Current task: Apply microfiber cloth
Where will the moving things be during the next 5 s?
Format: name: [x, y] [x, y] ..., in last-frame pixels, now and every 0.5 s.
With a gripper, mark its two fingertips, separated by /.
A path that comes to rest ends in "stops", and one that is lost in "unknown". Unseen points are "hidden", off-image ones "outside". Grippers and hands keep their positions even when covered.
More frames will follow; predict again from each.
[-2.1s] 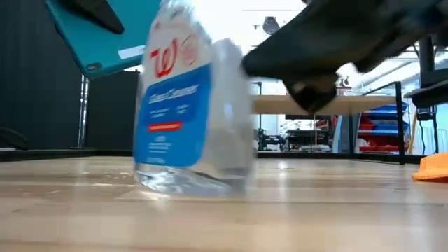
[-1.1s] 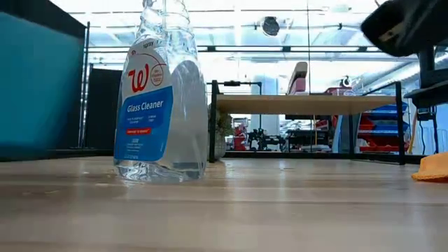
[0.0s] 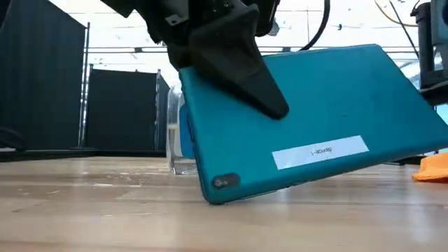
teal tablet: [308, 119] [328, 118] [342, 115] [354, 109] [364, 59] [357, 63] [354, 39] [354, 49] [341, 92] [340, 98] [346, 81]
orange microfiber cloth: [435, 169] hidden [410, 74] [417, 119] [413, 133] hidden [419, 56] [419, 67] [417, 64] hidden hidden
left gripper: [283, 114]/[279, 109] [314, 112]/[308, 108] [330, 109]/[324, 106] [344, 105]/[337, 102] [371, 52]/[364, 56] [363, 62]/[357, 64] [364, 21]/[358, 29] [367, 40]/[361, 46] [356, 83]/[350, 84] [351, 96]/[345, 96] [351, 89]/[345, 89]

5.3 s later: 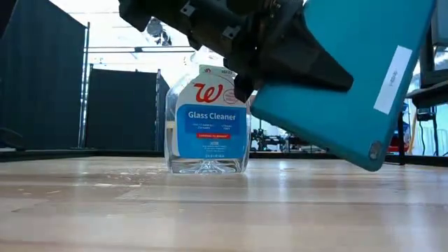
teal tablet: [350, 70] [353, 72] [357, 74] [389, 83] [396, 91] [389, 109] [366, 131] [344, 153] [326, 171] stops
left gripper: [351, 85]/[344, 85] [349, 87]/[343, 87] [346, 90]/[341, 90] [342, 99]/[329, 109] [324, 113]/[305, 125] [281, 141]/[263, 147] [286, 136]/[267, 144] [290, 131]/[271, 141] [297, 124]/[277, 136] [314, 103]/[293, 119] [323, 63]/[305, 83]
right gripper: outside outside [394, 15]/[399, 13] outside outside outside outside outside outside [406, 185]/[399, 175] outside

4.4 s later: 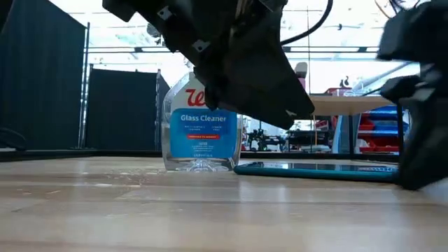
left gripper: [312, 111]/[291, 126] [321, 71]/[302, 90] [330, 31]/[314, 55] [211, 25]/[199, 25] [160, 49]/[154, 50] [147, 54]/[142, 55] [134, 59]/[130, 61] [128, 74]/[123, 75] [126, 70]/[121, 72] [115, 59]/[111, 62] [112, 57]/[107, 59]
right gripper: [406, 185]/[399, 175] outside outside [380, 55]/[385, 60] [343, 65]/[349, 69] [341, 66]/[346, 70] [339, 68]/[344, 71] [353, 65]/[358, 67] [356, 61]/[361, 64] stops

